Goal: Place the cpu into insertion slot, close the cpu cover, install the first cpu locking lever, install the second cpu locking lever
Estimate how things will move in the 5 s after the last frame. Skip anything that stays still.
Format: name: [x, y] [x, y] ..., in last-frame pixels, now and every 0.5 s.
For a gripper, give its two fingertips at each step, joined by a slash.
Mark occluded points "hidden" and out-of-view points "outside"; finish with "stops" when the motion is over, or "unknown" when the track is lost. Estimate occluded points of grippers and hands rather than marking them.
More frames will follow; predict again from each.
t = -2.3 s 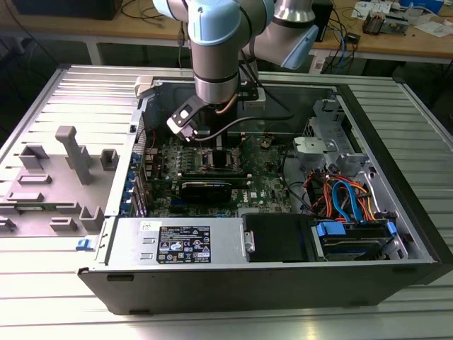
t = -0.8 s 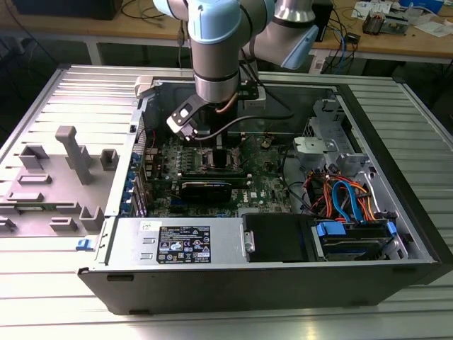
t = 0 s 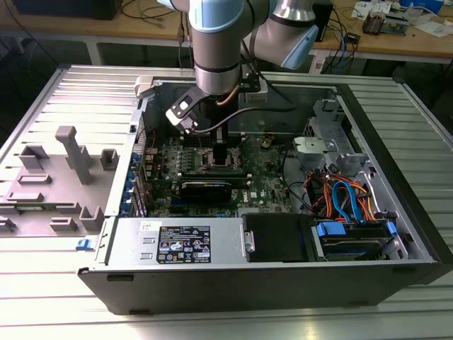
gripper: [220, 164]/[219, 147] [219, 158]/[219, 148] [219, 153]/[219, 151] [219, 152]/[219, 152] [219, 152]/[219, 152] [219, 152]/[219, 152] [219, 152]/[219, 152] [219, 151]/[219, 151] [222, 150]/[222, 150] [222, 147]/[222, 147] [222, 146]/[222, 146]

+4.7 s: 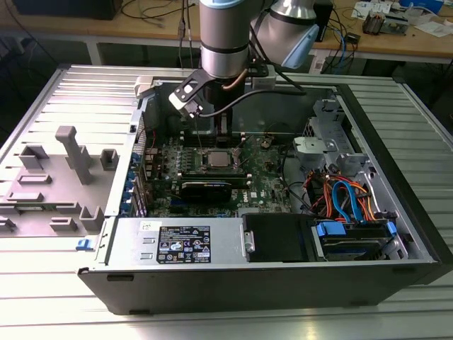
gripper: [222, 146]/[222, 146] [222, 146]/[222, 146] [222, 146]/[222, 145] [222, 145]/[222, 145] [222, 143]/[222, 143] [222, 140]/[222, 140] [222, 140]/[222, 140] [224, 140]/[224, 140] [225, 140]/[225, 140] [225, 138]/[225, 138] [225, 136]/[225, 136]

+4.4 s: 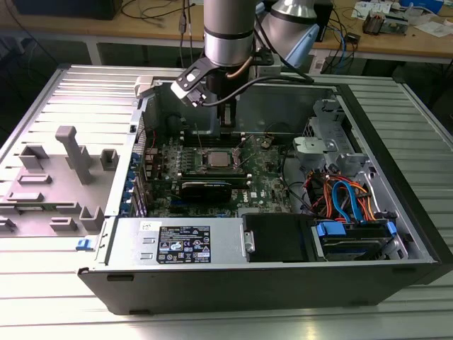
gripper: [225, 139]/[225, 139] [225, 137]/[225, 136] [227, 136]/[227, 135] [231, 136]/[231, 136] [234, 136]/[234, 136] [235, 136]/[235, 136] [237, 136]/[237, 136] [238, 136]/[238, 136] [239, 136]/[239, 136] stops

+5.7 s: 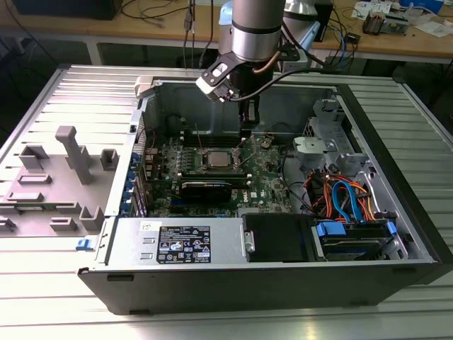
gripper: [245, 136]/[244, 136] [246, 136]/[246, 136] [247, 136]/[246, 136] [248, 136]/[248, 136] [249, 136]/[249, 136] [251, 136]/[251, 136] [252, 136]/[252, 136] [254, 136]/[254, 136] stops

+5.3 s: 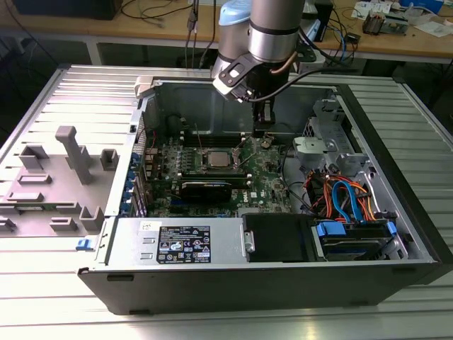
gripper: [257, 136]/[257, 136] [260, 136]/[259, 136] [262, 136]/[262, 136] [262, 137]/[262, 137] [263, 138]/[263, 138] [264, 138]/[264, 138] [267, 138]/[267, 138] [269, 138]/[269, 138] stops

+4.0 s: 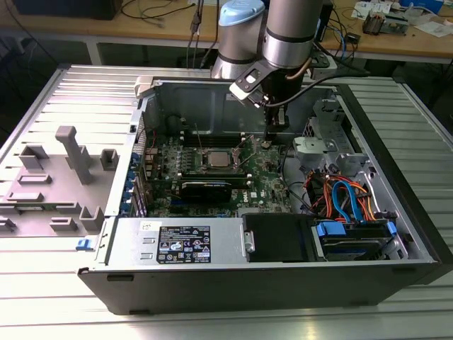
gripper: [269, 139]/[269, 139] [268, 142]/[268, 142] [269, 142]/[268, 142] [269, 142]/[268, 142] [268, 142]/[268, 142] [267, 142]/[267, 142] [265, 143]/[265, 143] [263, 143]/[263, 143] [262, 143]/[262, 143] stops

